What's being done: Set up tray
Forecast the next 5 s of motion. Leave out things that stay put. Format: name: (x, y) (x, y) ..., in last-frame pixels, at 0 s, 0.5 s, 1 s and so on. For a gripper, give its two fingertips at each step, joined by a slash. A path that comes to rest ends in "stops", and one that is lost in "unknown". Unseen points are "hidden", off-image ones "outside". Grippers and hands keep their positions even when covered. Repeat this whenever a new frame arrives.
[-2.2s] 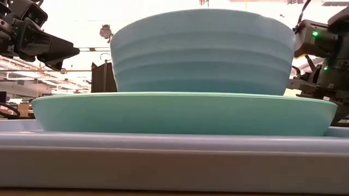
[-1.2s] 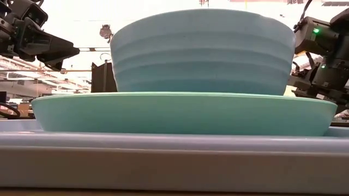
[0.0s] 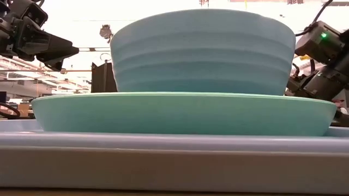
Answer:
yellow cloth napkin: (277, 85) hidden hidden hidden (121, 67) (77, 65) (46, 68) (42, 71) (39, 78) (44, 89) (46, 94)
robot's left gripper: (78, 50)/(71, 44) (79, 50)/(72, 45) (80, 51)/(74, 45) (80, 51)/(74, 45) (81, 52)/(75, 47) (83, 51)/(78, 46) (83, 51)/(78, 46) (83, 51)/(78, 46) (83, 51)/(78, 46) (73, 52)/(65, 43) (59, 88)/(58, 86)
robot's right gripper: (278, 131)/(288, 137) (256, 105)/(256, 105) (234, 76)/(234, 76) (173, 51)/(173, 51) (126, 31)/(126, 31) (93, 14)/(93, 14) (57, 24)/(57, 24) (54, 11)/(53, 20) outside/(42, 14) outside outside

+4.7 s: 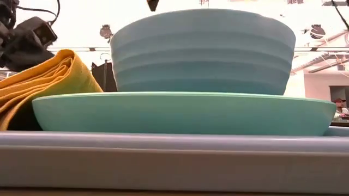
lavender tray: (174, 155) (174, 155) (174, 155) (174, 155) (174, 155) (173, 155) (172, 155) (172, 155) (172, 155) (166, 158) (158, 162)
green plate: (184, 115) (184, 115) (184, 115) (184, 115) (183, 115) (182, 115) (182, 115) (182, 115) (182, 115) (162, 115) (139, 115)
blue ribbed bowl: (203, 63) (203, 63) (203, 63) (203, 63) (202, 63) (200, 63) (200, 63) (200, 63) (200, 63) (184, 61) (165, 59)
yellow cloth napkin: (46, 94) (46, 94) (46, 94) (38, 96) (25, 101) (14, 118) (14, 122) (12, 126) (12, 128) hidden hidden
robot's left gripper: (71, 71)/(64, 63) (63, 79)/(63, 79) (49, 123)/(48, 123) (34, 139)/(34, 139) (1, 149)/(1, 149) (22, 128)/(22, 128) (53, 123)/(53, 123) (31, 137)/(31, 137) (38, 143)/(38, 143) (24, 150)/(24, 150) outside
robot's right gripper: outside (171, 1)/(175, 8) (201, 17)/(203, 24) (202, 19)/(204, 25) (202, 19)/(204, 25) (202, 21)/(205, 27) stops

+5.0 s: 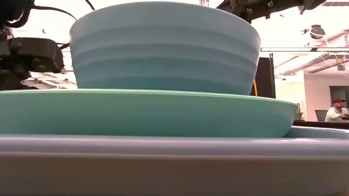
lavender tray: (158, 162) (158, 162) (158, 162) (158, 162) (158, 162) (158, 162) (158, 162) (168, 163) (176, 161) (181, 157) (186, 155)
green plate: (139, 115) (139, 115) (139, 115) (139, 115) (139, 115) (139, 115) (139, 115) (192, 115) (229, 115) (259, 115) (280, 115)
blue ribbed bowl: (165, 59) (165, 59) (165, 59) (165, 59) (165, 59) (165, 59) (165, 59) (216, 60) (252, 61) (286, 63) (312, 63)
yellow cloth napkin: hidden hidden hidden hidden hidden hidden hidden (25, 126) (29, 125) (51, 125) (67, 125)
robot's left gripper: outside outside outside outside outside outside outside outside outside outside (9, 132)/(17, 130)
robot's right gripper: (202, 22)/(205, 29) (202, 23)/(205, 29) (202, 23)/(205, 29) (203, 24)/(205, 30) (205, 36)/(207, 41) (205, 37)/(207, 41) (205, 37)/(207, 41) (204, 33)/(206, 37) stops

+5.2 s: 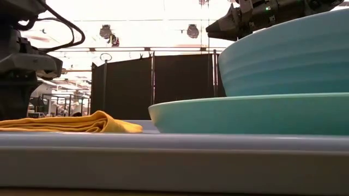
orange-handled fork: hidden hidden hidden hidden hidden (34, 121) (43, 79) (70, 47) (46, 85) (56, 102) (46, 121)
robot's left gripper: (7, 130)/(14, 130) (21, 115)/(28, 114) (9, 123)/(21, 121) (7, 133)/(18, 132) (16, 134)/(18, 134) (33, 126)/(33, 126) (58, 80)/(59, 79) (97, 48)/(97, 47) (77, 89)/(78, 89) (80, 104)/(81, 103) (61, 127)/(65, 126)
robot's right gripper: (204, 33)/(206, 38) (204, 33)/(206, 38) (204, 33)/(206, 38) (204, 32)/(206, 37) (223, 23)/(221, 28) (267, 36)/(263, 40) (269, 50)/(265, 53) (269, 47)/(265, 50) (269, 44)/(265, 47) (269, 39)/(266, 42) (270, 39)/(266, 42)

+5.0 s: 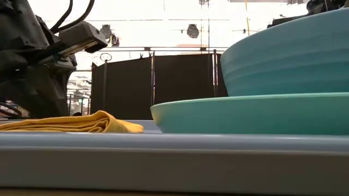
robot's left gripper: (61, 127)/(65, 126) (56, 117)/(74, 109) (75, 65)/(84, 62) (77, 68)/(85, 67) (63, 107)/(71, 107) (73, 113)/(81, 112) (71, 117)/(79, 117) (67, 120)/(75, 122) (70, 126)/(78, 128) (72, 129)/(74, 129) (76, 117)/(76, 117)

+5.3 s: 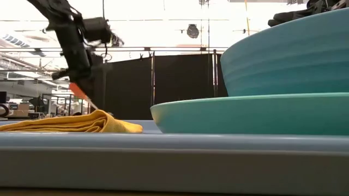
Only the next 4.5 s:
robot's left gripper: (93, 99)/(93, 99) (94, 95)/(94, 95) (104, 112)/(109, 110) (108, 101)/(109, 101) (102, 113)/(98, 115) (95, 115)/(103, 116) (90, 115)/(96, 116) (95, 116)/(102, 116) (90, 116)/(97, 117) (89, 122)/(97, 122)

